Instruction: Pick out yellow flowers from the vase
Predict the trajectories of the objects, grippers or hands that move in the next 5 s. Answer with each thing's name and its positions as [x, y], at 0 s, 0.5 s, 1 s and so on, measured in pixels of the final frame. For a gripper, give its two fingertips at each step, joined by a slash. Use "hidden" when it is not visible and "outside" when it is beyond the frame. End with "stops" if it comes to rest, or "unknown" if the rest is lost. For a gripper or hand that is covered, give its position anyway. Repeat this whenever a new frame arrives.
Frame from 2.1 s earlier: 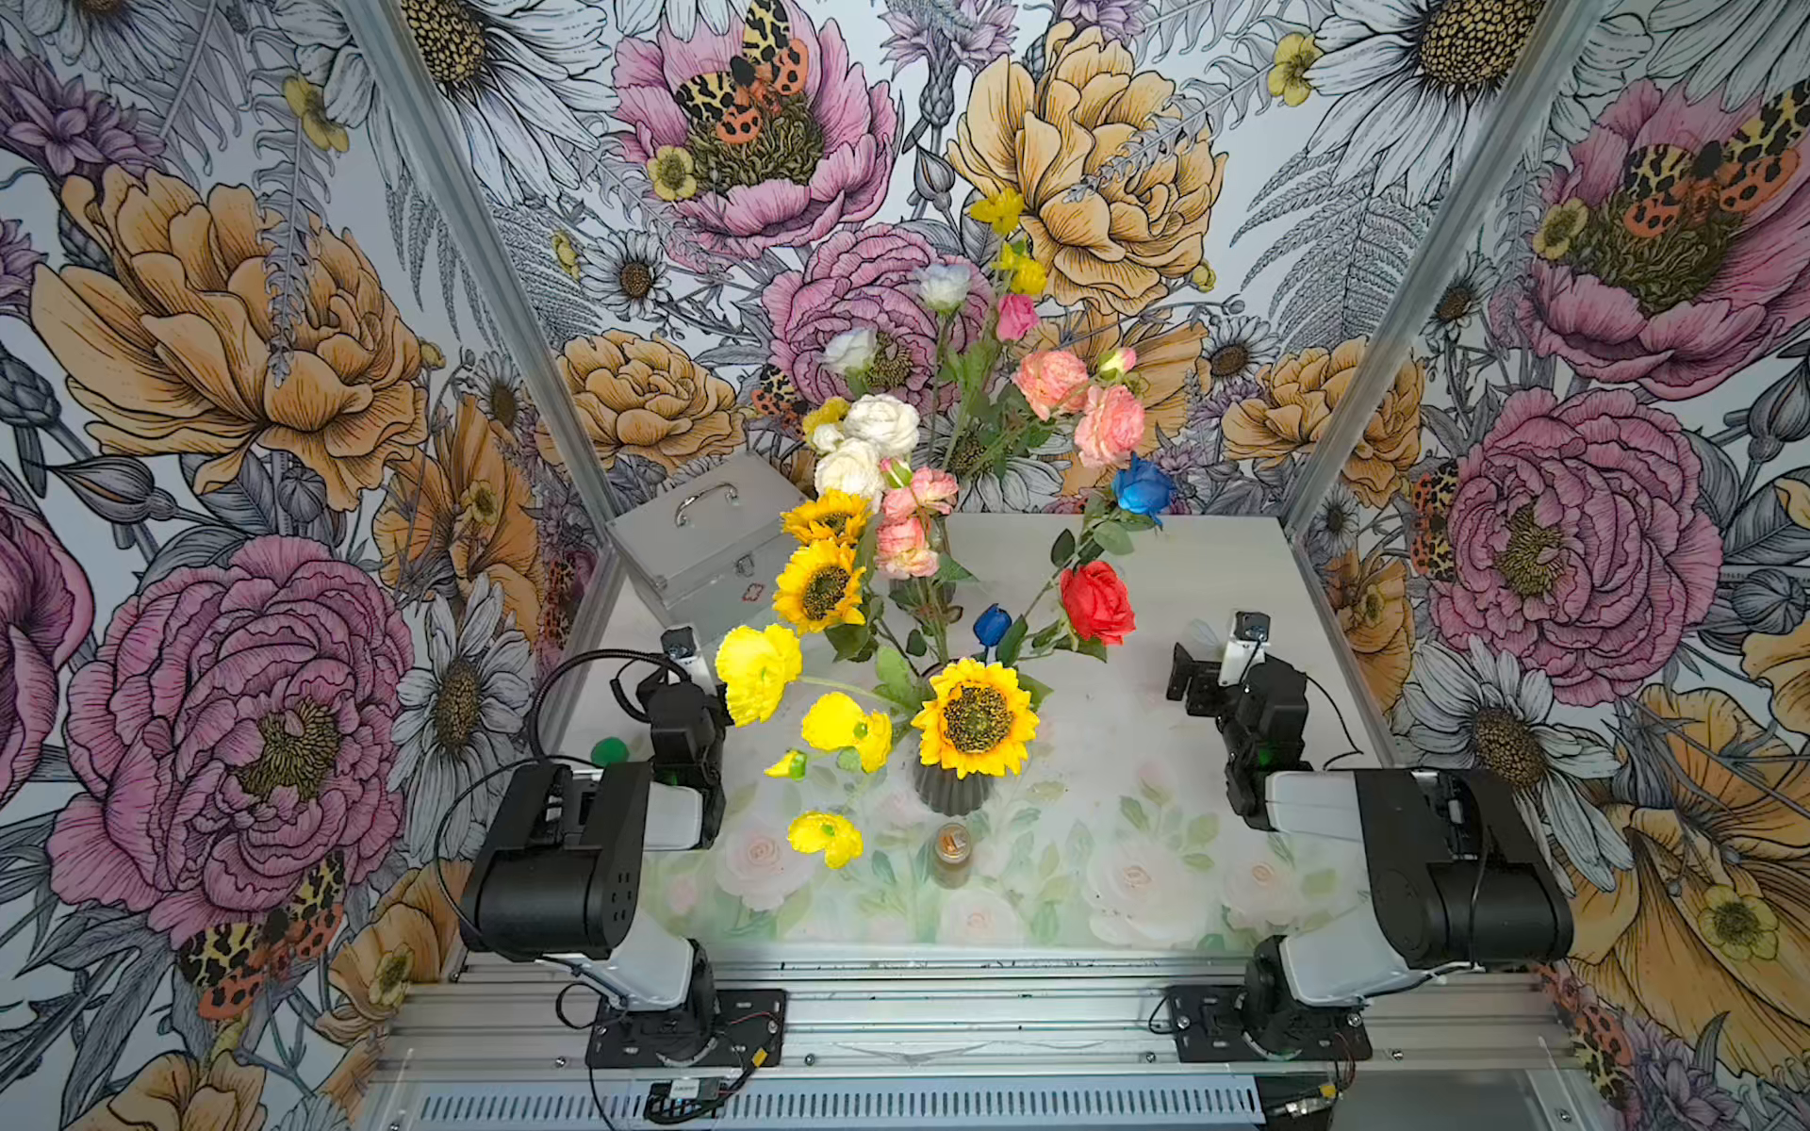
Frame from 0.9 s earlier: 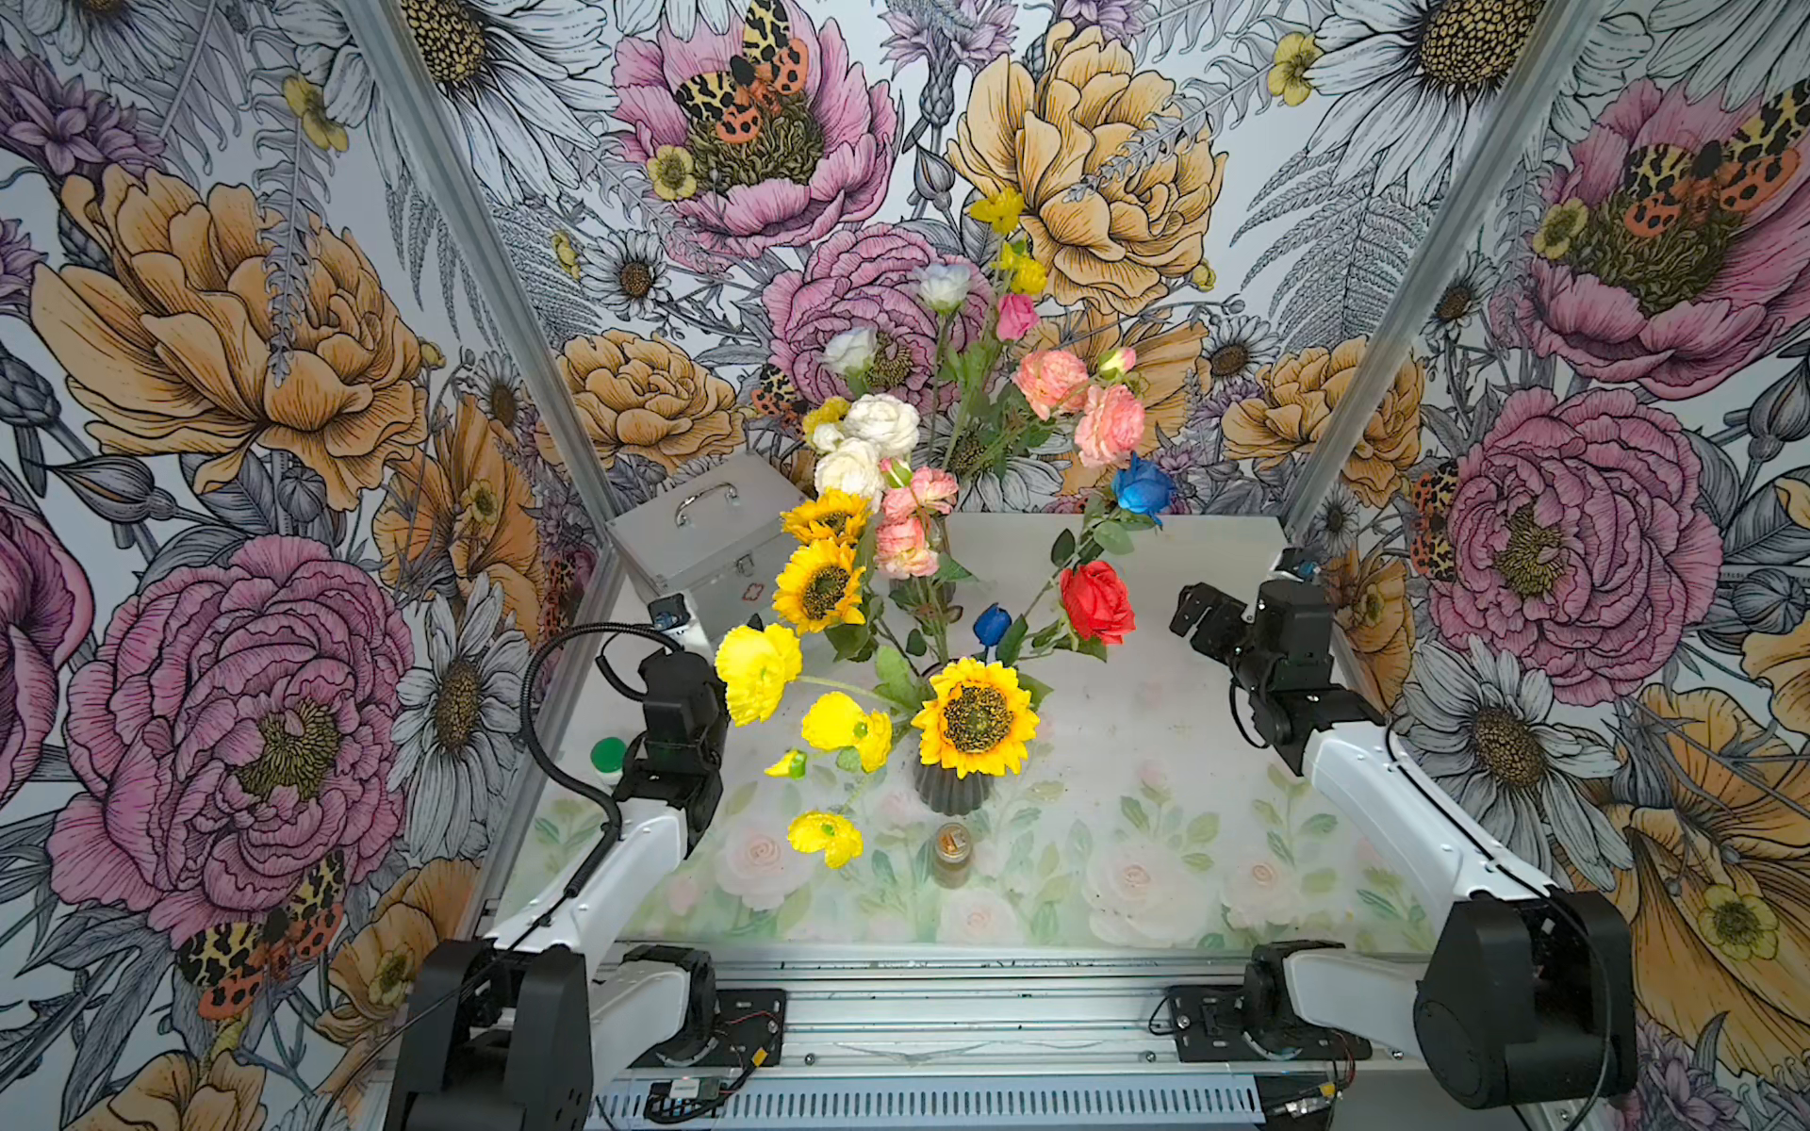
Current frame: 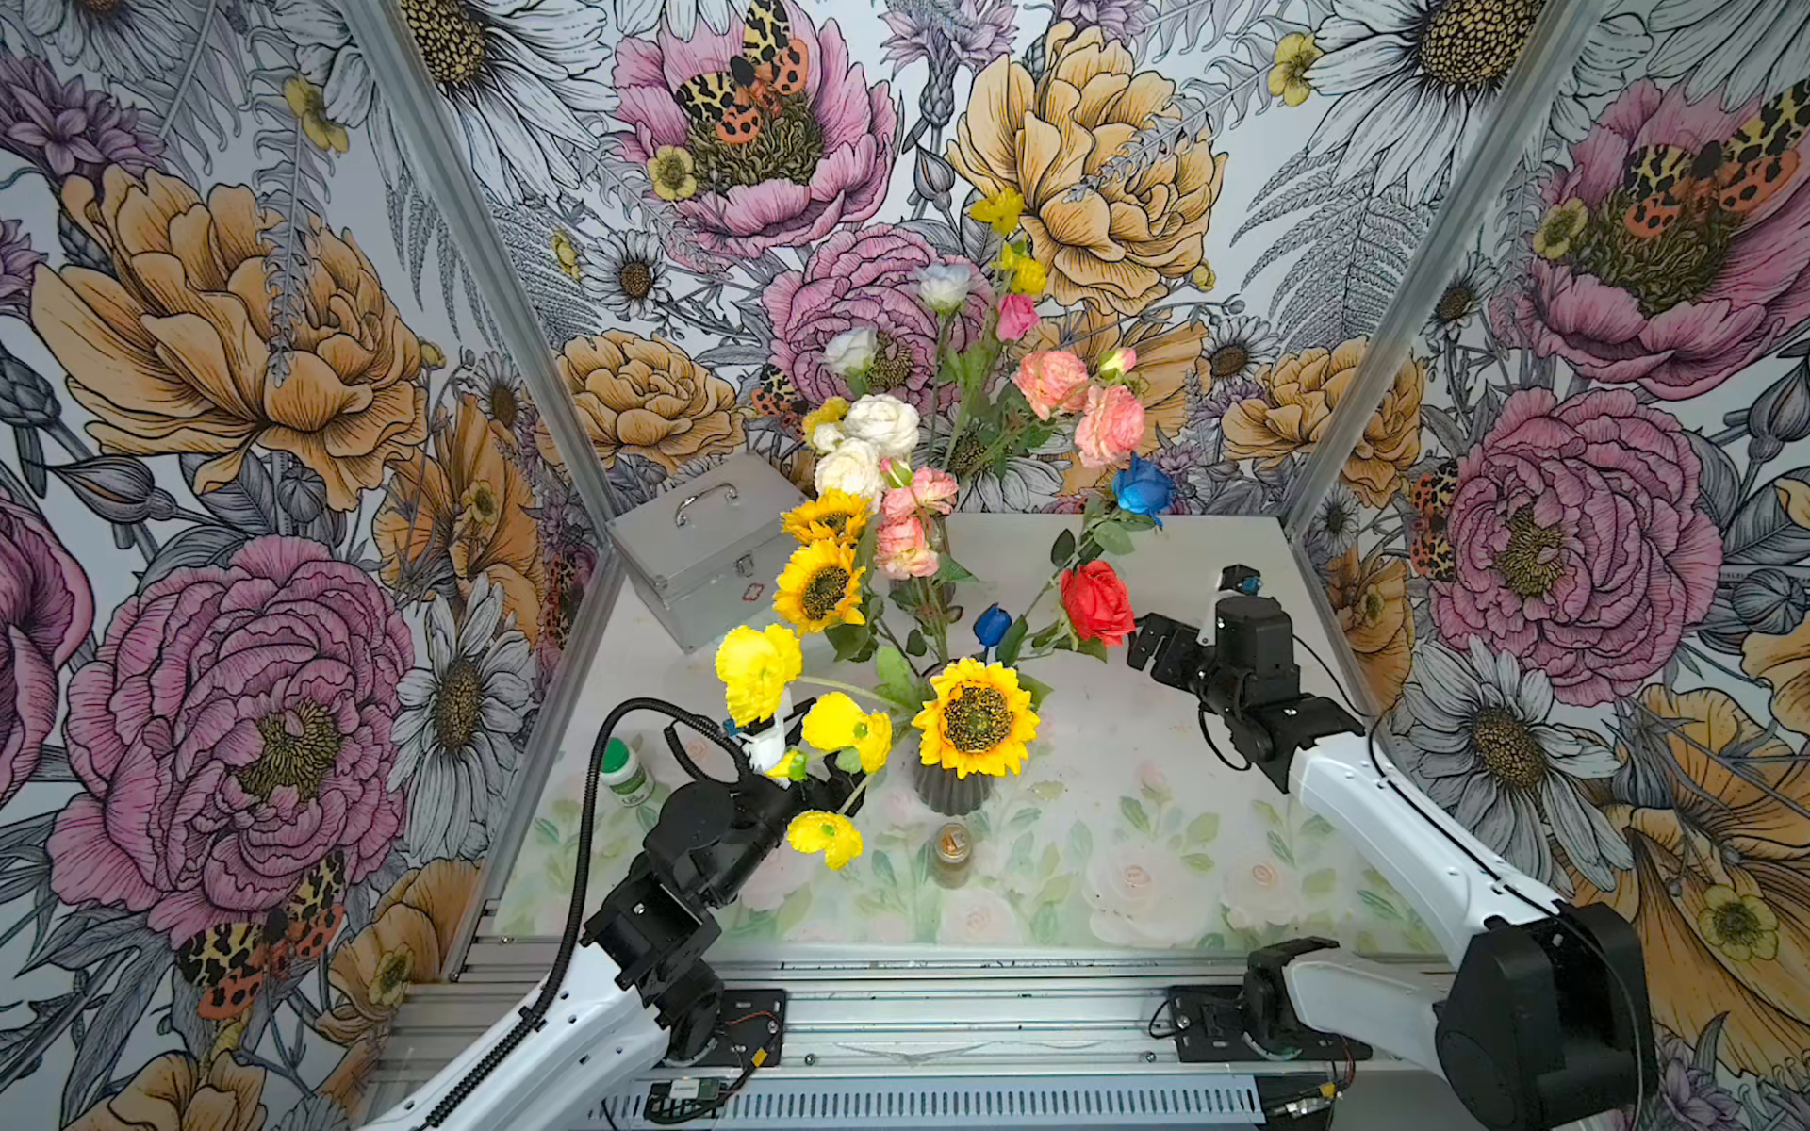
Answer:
yellow poppy stem: [820, 729] [820, 729] [818, 720] [825, 723] [846, 696] [844, 561] [730, 439] [648, 346] [618, 272] [731, 253] [845, 234]
robot's left gripper: [819, 704]/[877, 727] [882, 724]/[935, 763] [901, 686]/[943, 716] [916, 694]/[927, 702] [932, 656]/[935, 658] [946, 578]/[949, 580] [886, 491]/[890, 493] [864, 463]/[867, 464] [803, 387]/[806, 387] [869, 311]/[871, 311] [924, 304]/[927, 304]

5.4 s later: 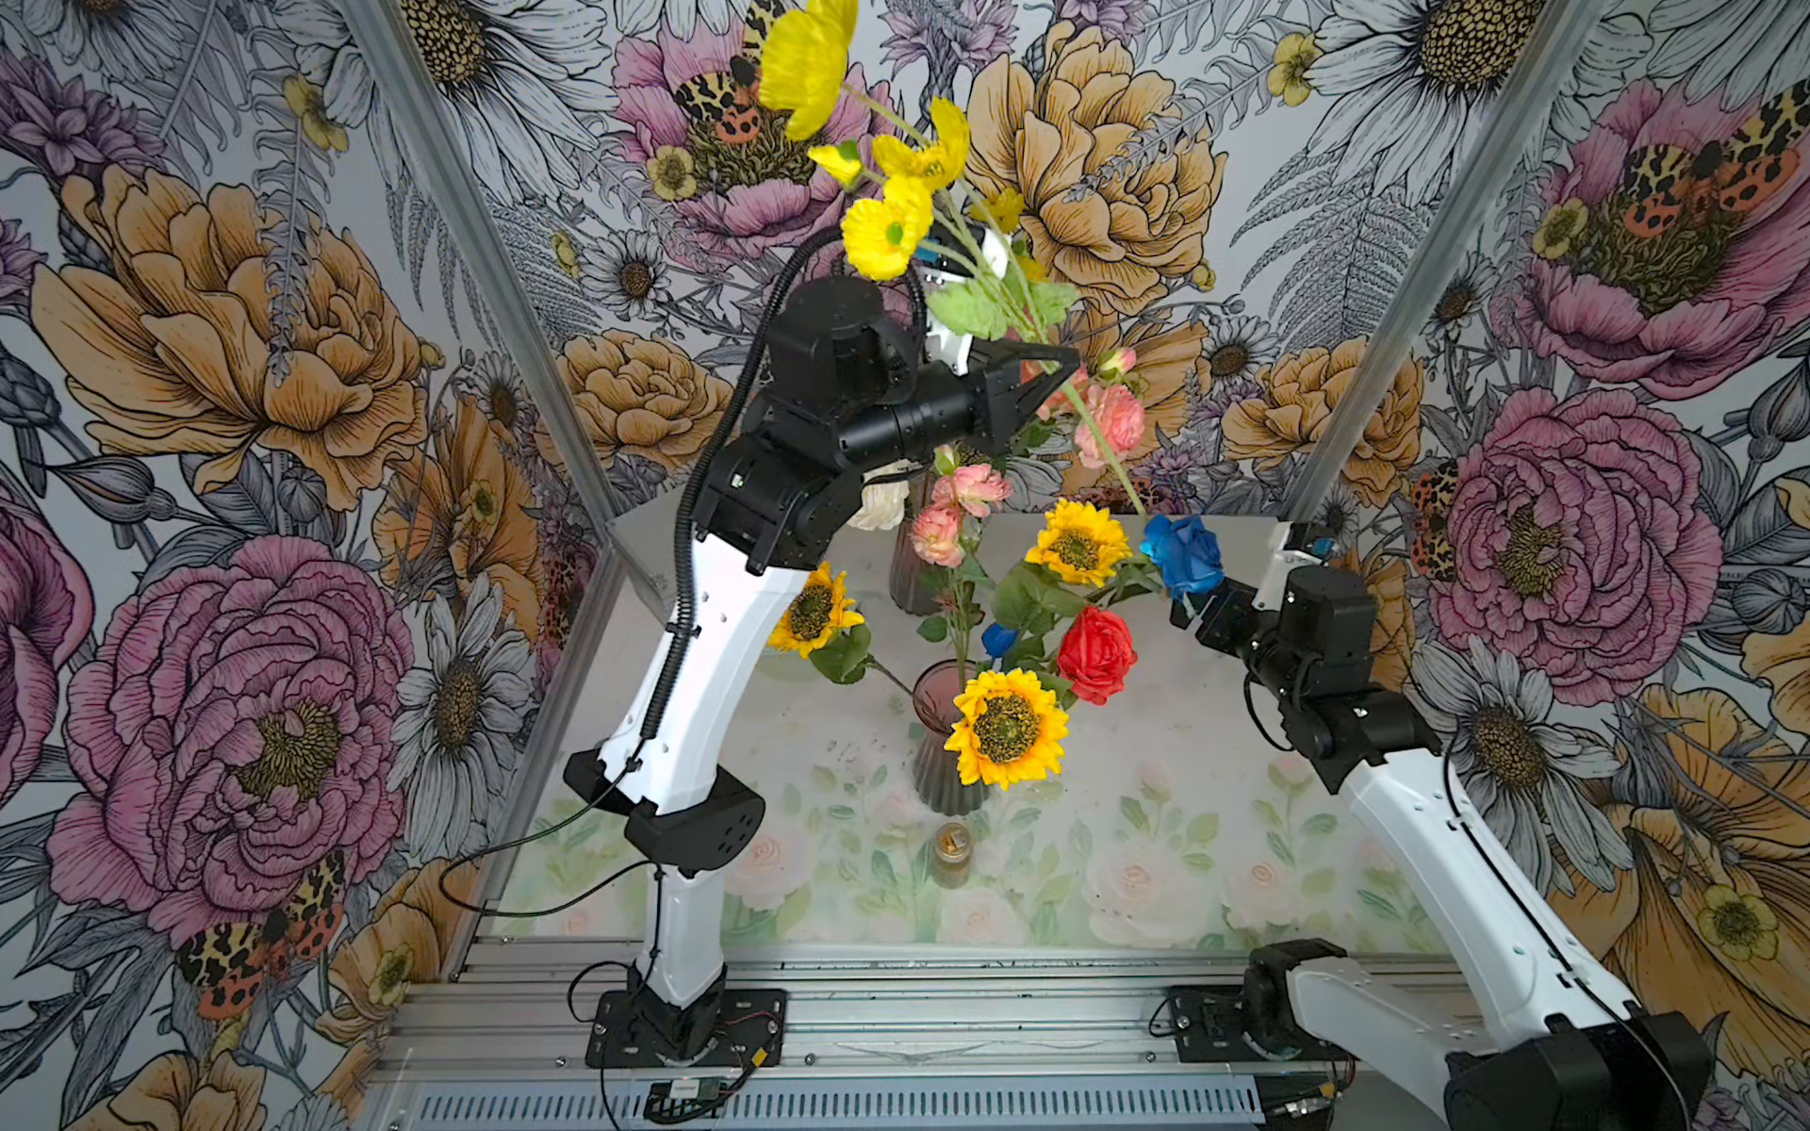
yellow poppy stem: [928, 221] [970, 236] [1000, 260] [1026, 287] [1020, 284] [1022, 285] [1073, 275] [1138, 257] [1153, 323] [1143, 447] [1133, 571]
robot's left gripper: [1068, 355]/[1070, 356] [1093, 366]/[1096, 368] [1097, 385]/[1100, 386] [1096, 420]/[1099, 421] [1091, 416]/[1094, 417] [1095, 428]/[1097, 429] [1097, 424]/[1103, 426] [1056, 419]/[1123, 449] [943, 407]/[1021, 447] [746, 430]/[835, 442] [727, 470]/[813, 474]
robot's right gripper: [1176, 575]/[1245, 601] [1208, 565]/[1281, 595] [1240, 552]/[1322, 577] [1168, 586]/[1227, 591] [1125, 597]/[1167, 595] [1123, 582]/[1145, 580] [1115, 585]/[1118, 584] [1133, 580]/[1137, 580] [1215, 560]/[1219, 560] [1201, 650]/[1204, 651] [1165, 736]/[1169, 737]

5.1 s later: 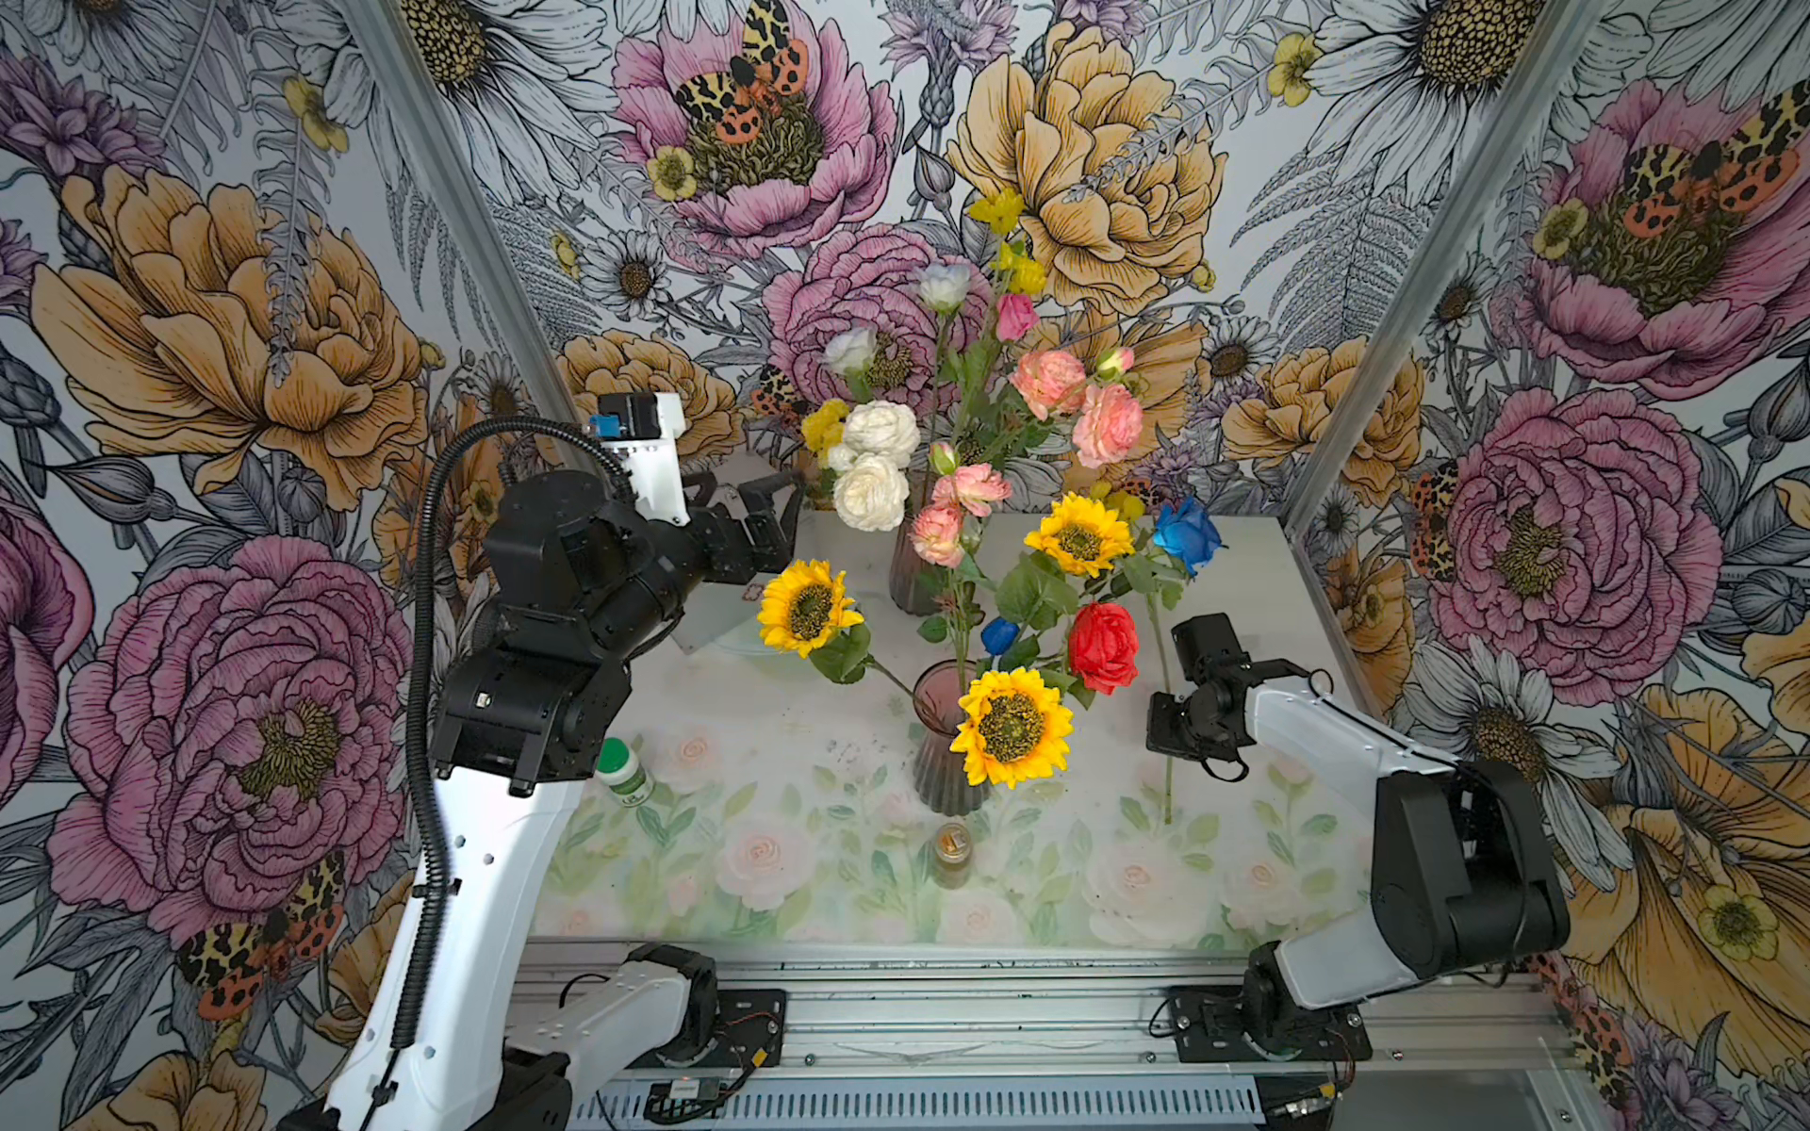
sunflower with broad leaves: [837, 636] [837, 636] [837, 636] [837, 636] [837, 636] [837, 636] [840, 625] [851, 611] [829, 562] [789, 450] [728, 296]
robot's left gripper: [715, 476]/[801, 476] [676, 513]/[757, 498] [688, 589]/[756, 563] [711, 644]/[771, 621] [780, 711]/[834, 711] [836, 697]/[885, 703] [863, 653]/[903, 658] [886, 642]/[896, 644] [881, 618]/[884, 619] [846, 517]/[849, 518] [790, 366]/[793, 366]
robot's right gripper: [1164, 742]/[1168, 743] [1156, 749]/[1161, 749] [1149, 748]/[1171, 750] [1132, 705]/[1201, 715] [1127, 668]/[1199, 680] [1126, 662]/[1199, 675] stops

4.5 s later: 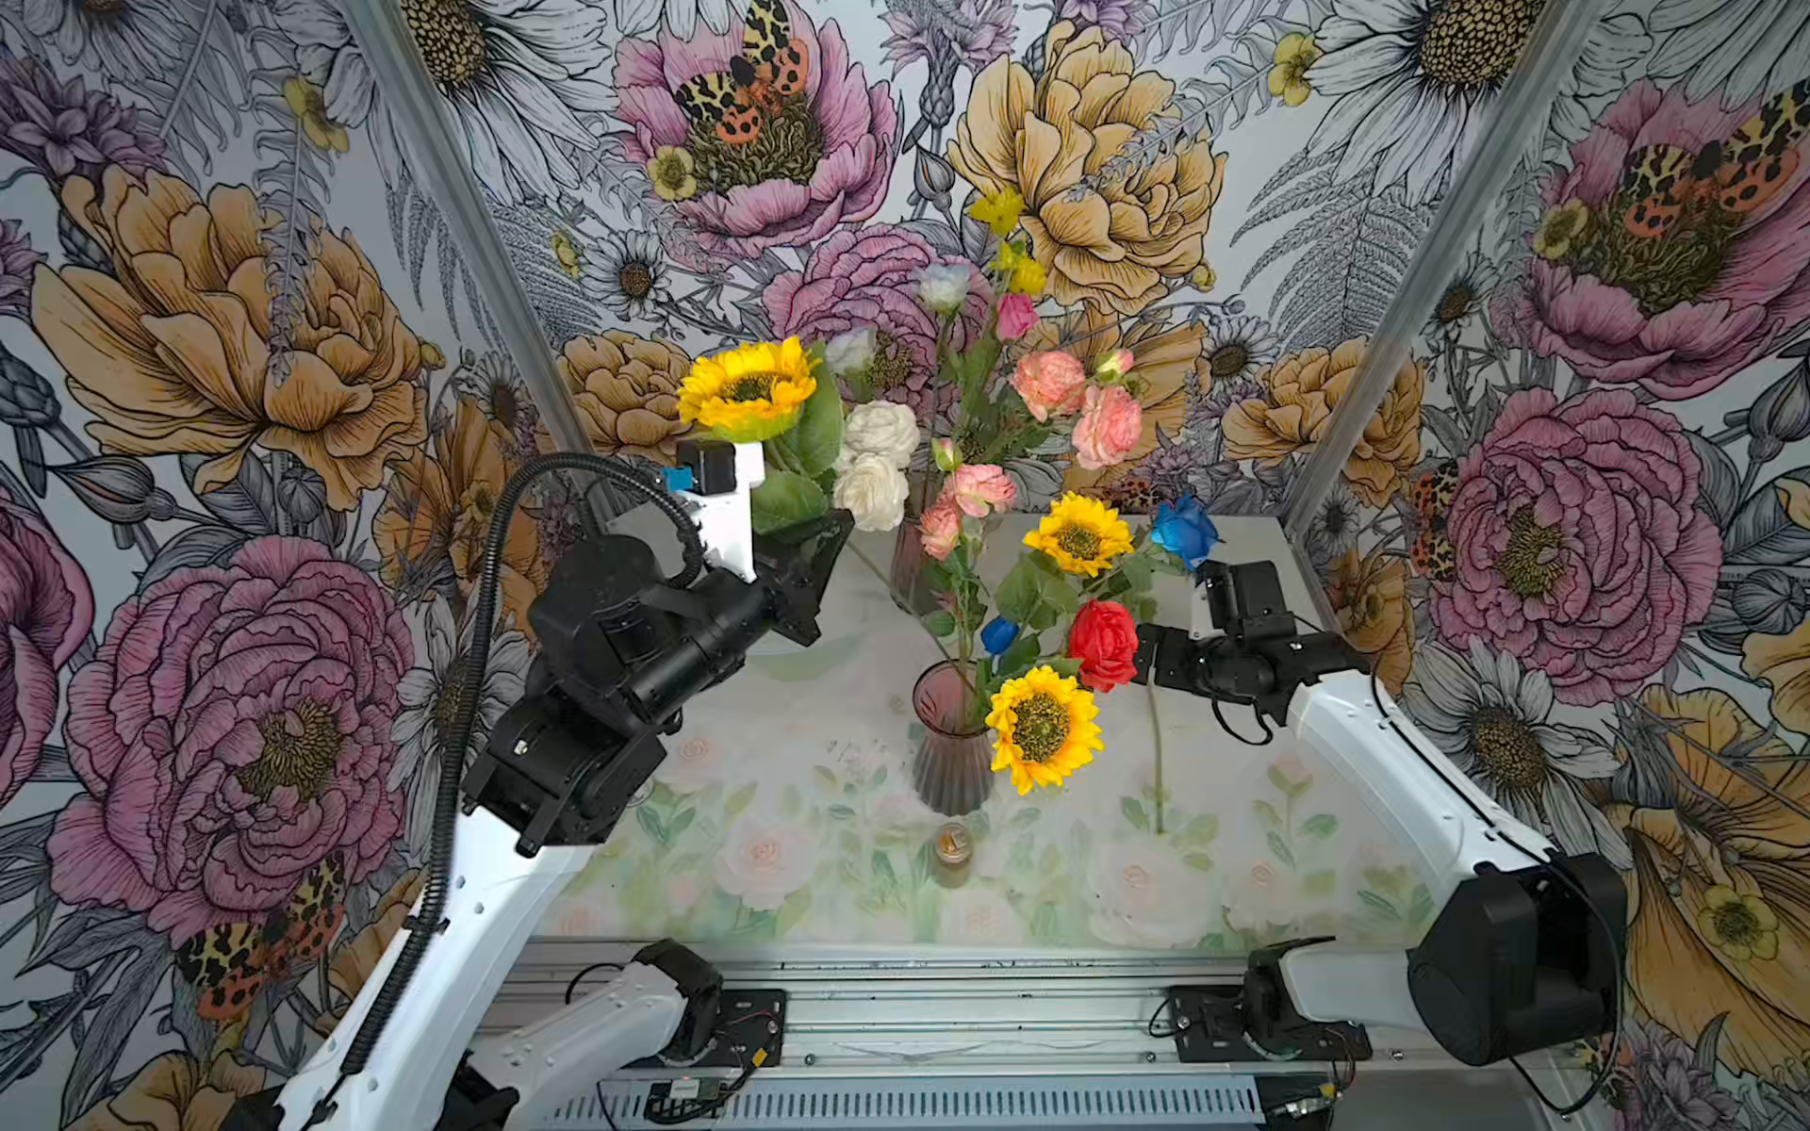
sunflower with broad leaves: [789, 450] [728, 296] [791, 219] [858, 172] [948, 201] [1044, 248] [1111, 275] [1171, 282] [1232, 288] [1274, 311] [1242, 388]
large sunflower: [1038, 727] [1024, 729] [1024, 729] [1024, 729] [1024, 729] [1024, 729] [1019, 728] [1010, 726] stops
robot's left gripper: [846, 517]/[849, 518] [790, 366]/[793, 366] [871, 294]/[873, 294] [957, 254]/[959, 255] [1049, 246]/[1051, 247] [1096, 310]/[1098, 310] [1159, 362]/[1161, 363] [1181, 379]/[1183, 380] [1177, 378]/[1204, 394] [1162, 386]/[1222, 424] [1001, 418]/[1081, 469]
robot's right gripper: [1128, 656]/[1199, 671] [1129, 654]/[1201, 668] [1149, 635]/[1222, 653] [1204, 585]/[1283, 608] [1273, 515]/[1364, 544] [1240, 484]/[1325, 495] [1181, 475]/[1249, 476] [1177, 468]/[1207, 466] [1186, 474]/[1190, 474] [1238, 468]/[1242, 468] [1220, 528]/[1224, 529]

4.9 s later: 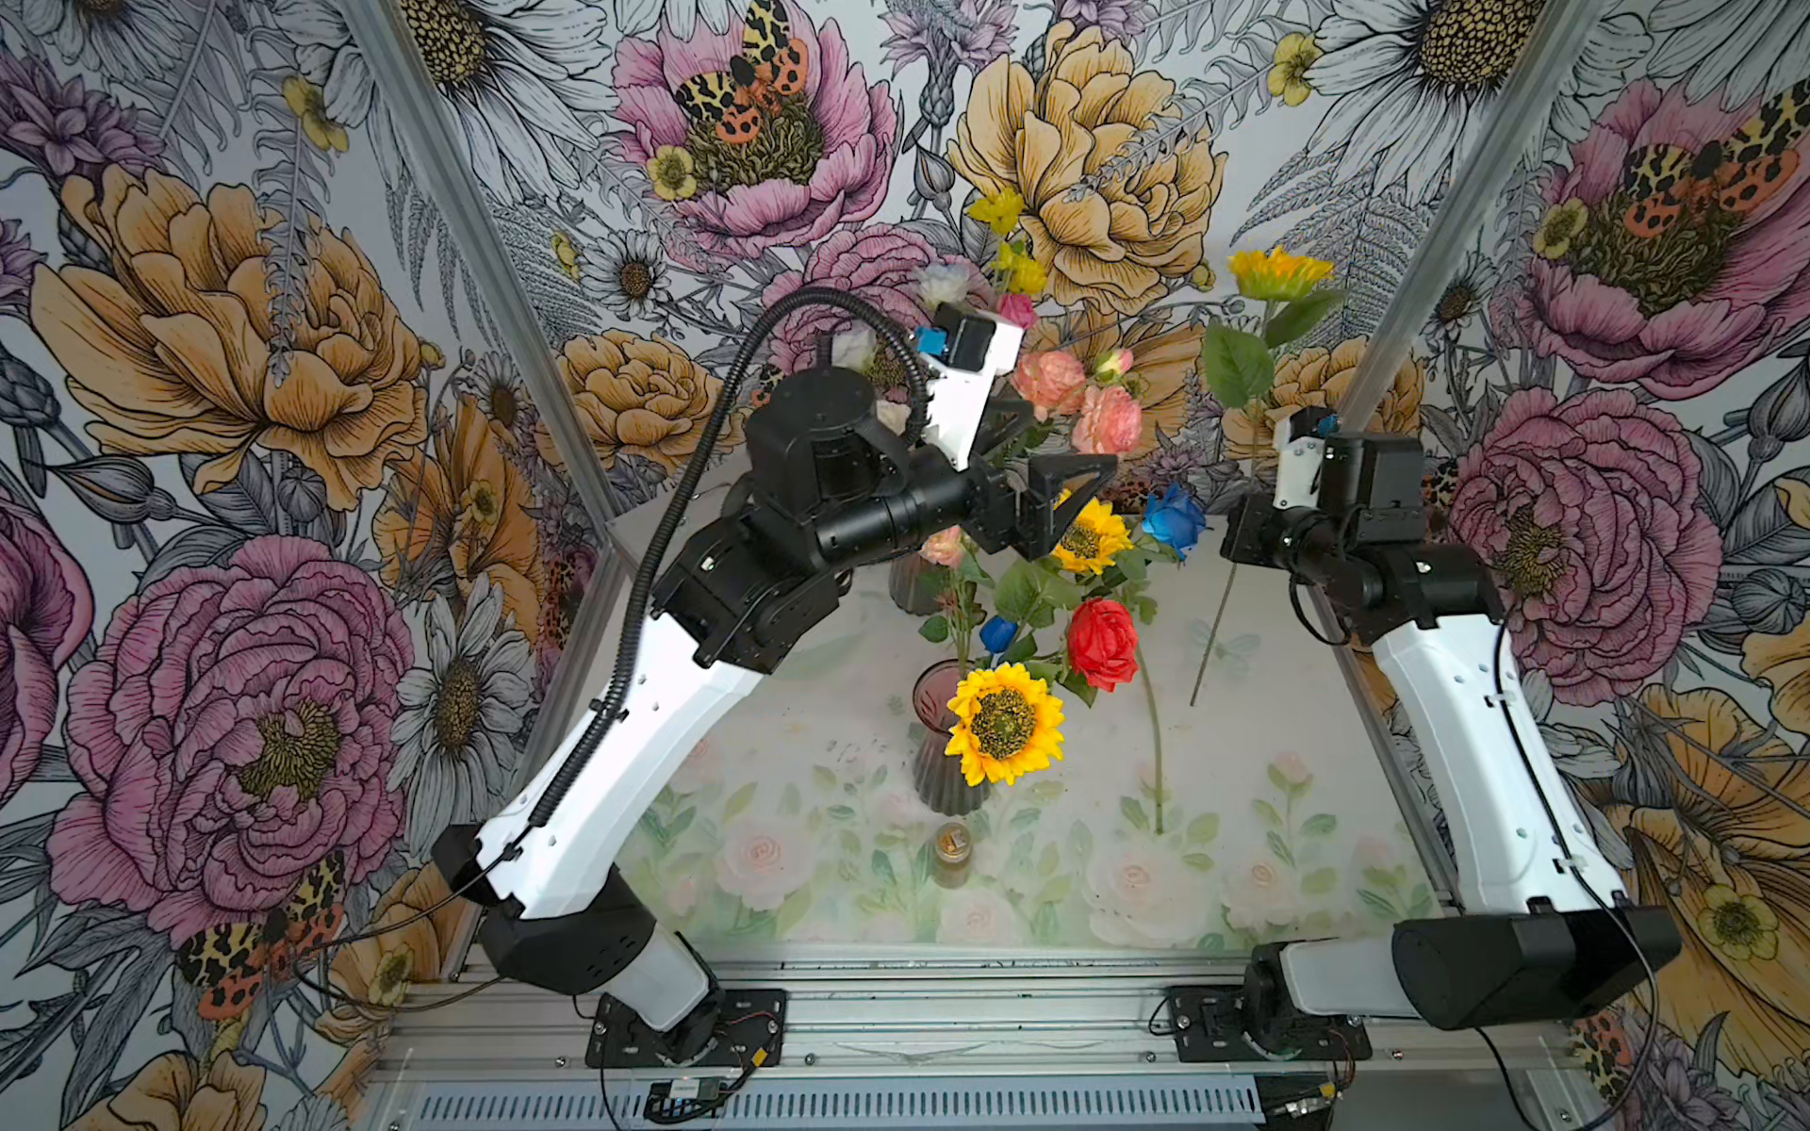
sunflower with broad leaves: [1258, 368] [1156, 502] [1123, 569] [1123, 593] stops
large sunflower: [1001, 724] [1001, 724] [1001, 724] [1001, 724] [1001, 724] [1001, 724] [999, 721] [988, 705] [965, 676] [940, 600] [856, 442]
robot's left gripper: [1036, 409]/[1113, 463] [820, 509]/[905, 533] [805, 610]/[882, 624] [849, 674]/[920, 701] [876, 685]/[945, 718] [895, 705]/[963, 744] [951, 696]/[1011, 743] [972, 685]/[997, 704] [975, 679]/[978, 681] [953, 601]/[955, 603] [887, 467]/[890, 469]
robot's right gripper: [1233, 514]/[1237, 515] [1155, 600]/[1159, 600] [1139, 644]/[1142, 644] [1141, 675]/[1145, 675] [1133, 677]/[1159, 676] [1121, 653]/[1190, 657] [1123, 654]/[1194, 660] [1121, 649]/[1192, 656] [1125, 637]/[1198, 645] [1133, 620]/[1206, 630] [1138, 610]/[1212, 622]

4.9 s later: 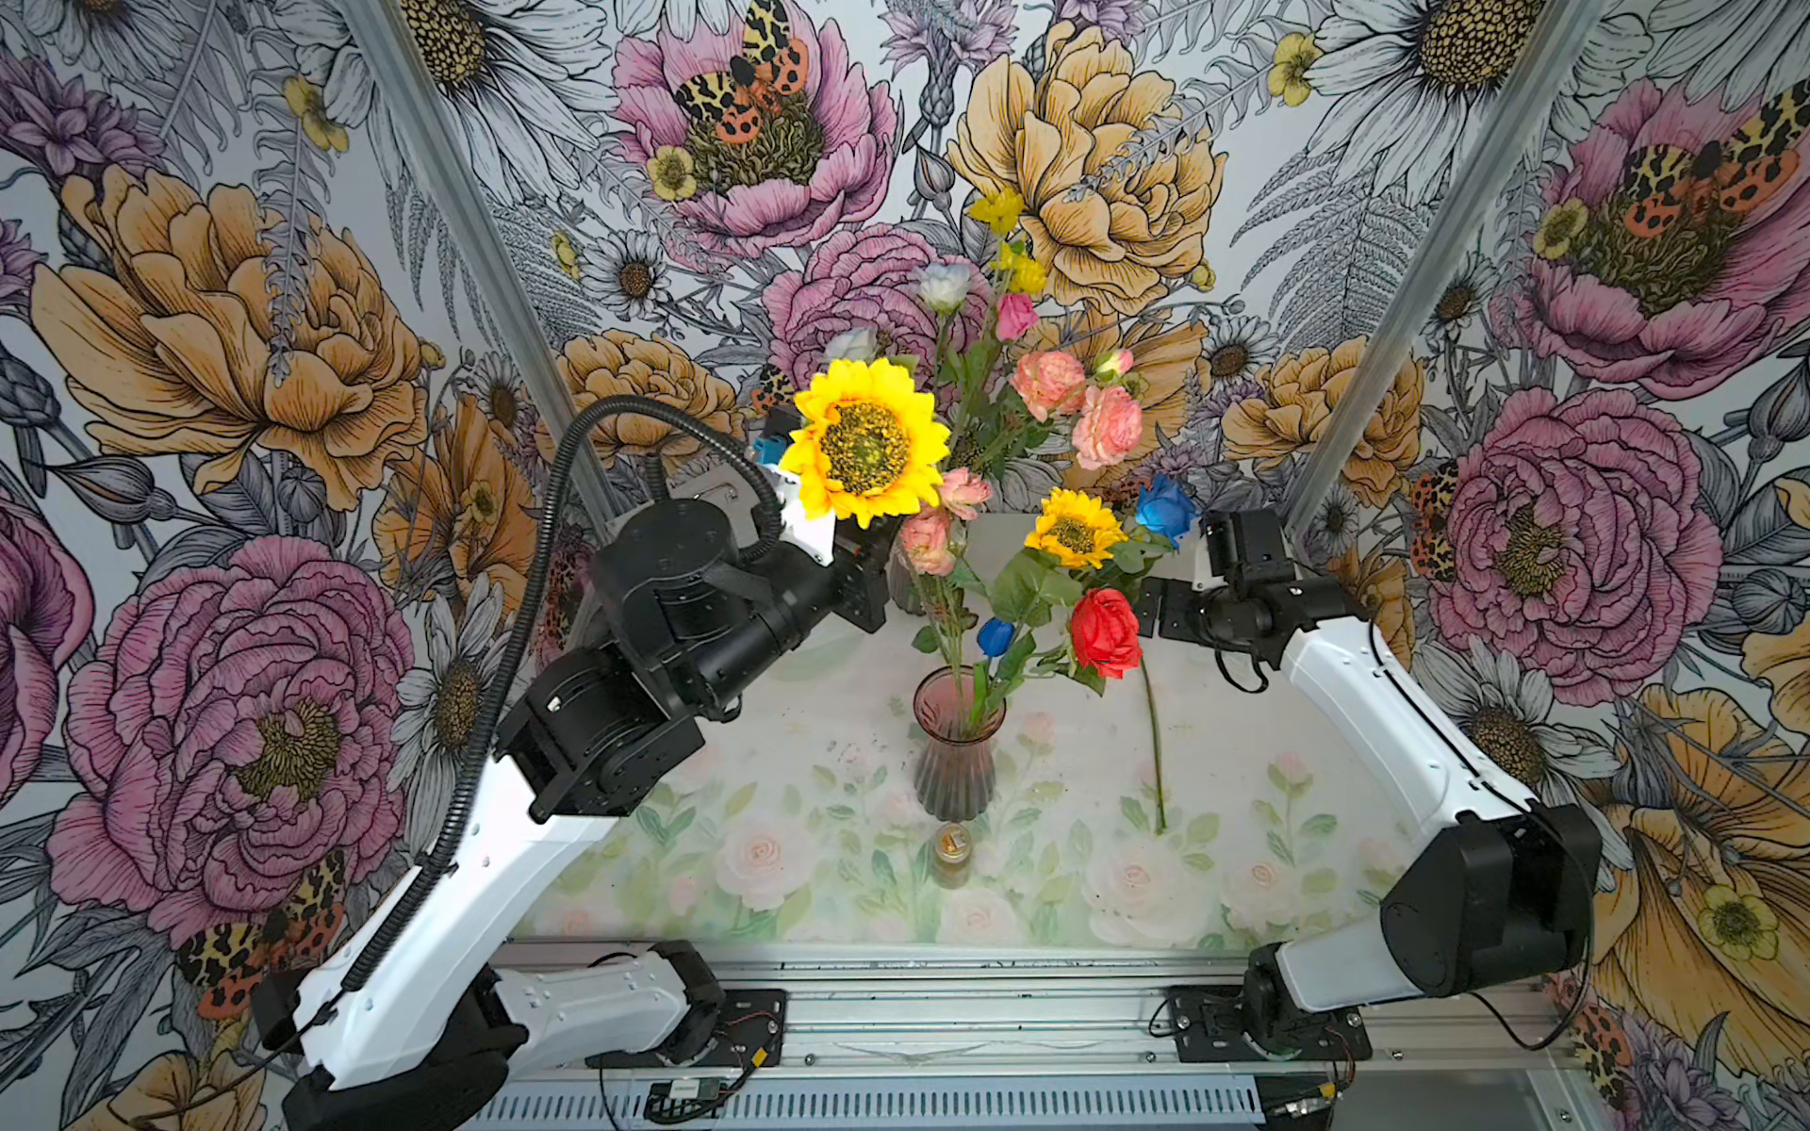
large sunflower: [877, 467] [772, 345] [833, 299] [893, 252] [966, 226] [1089, 280] [1145, 314] [1154, 334] [1177, 324] [1261, 304] [1286, 336]
robot's left gripper: [908, 493]/[912, 494] [876, 400]/[879, 401] [886, 316]/[889, 317] [937, 241]/[940, 242] [1059, 286]/[1061, 287] [1154, 333]/[1156, 334] [1207, 366]/[1209, 367] [1209, 391]/[1211, 392] [1211, 395]/[1213, 396] [1189, 392]/[1238, 419] [1135, 427]/[1205, 473]
robot's right gripper: [1138, 610]/[1213, 622] [1148, 602]/[1223, 615] [1159, 590]/[1235, 606] [1166, 571]/[1242, 587] [1237, 521]/[1324, 542] [1241, 494]/[1324, 505] [1198, 491]/[1263, 492] [1203, 494]/[1228, 492] [1197, 504]/[1201, 503] [1221, 502]/[1225, 501] [1254, 521]/[1259, 522]

